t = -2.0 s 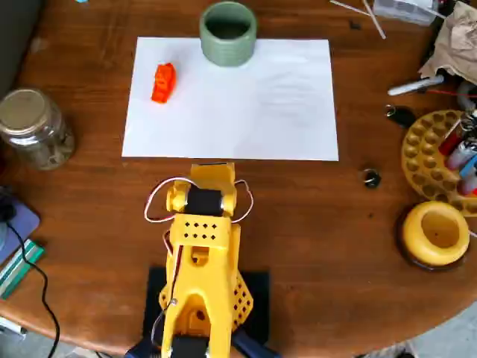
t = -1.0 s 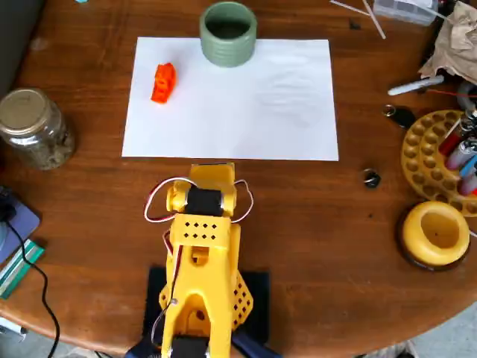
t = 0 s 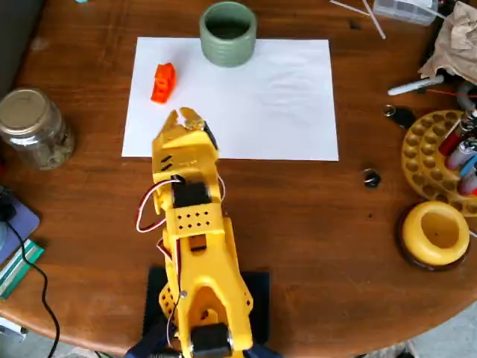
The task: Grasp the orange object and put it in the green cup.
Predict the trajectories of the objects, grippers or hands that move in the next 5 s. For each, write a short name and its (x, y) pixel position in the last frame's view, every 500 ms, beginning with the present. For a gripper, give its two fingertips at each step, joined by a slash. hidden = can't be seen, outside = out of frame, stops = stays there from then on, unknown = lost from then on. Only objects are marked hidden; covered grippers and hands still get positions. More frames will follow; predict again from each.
orange object: (164, 83) (164, 83) (164, 83) (164, 83) (164, 83) (163, 81) (169, 67) (187, 37) (214, 11) hidden hidden
gripper: (179, 108)/(179, 108) (164, 105)/(164, 105) (155, 93)/(155, 93) (152, 82)/(172, 76) (150, 74)/(171, 69) (153, 70)/(164, 68) (161, 70)/(166, 69) (180, 30)/(186, 30) outside outside outside

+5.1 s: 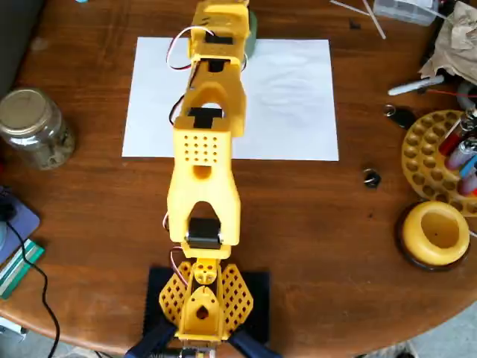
gripper: outside outside outside (220, 26)/(220, 26) (217, 105)/(217, 105) (217, 155)/(217, 155) (221, 183)/(221, 183) stops

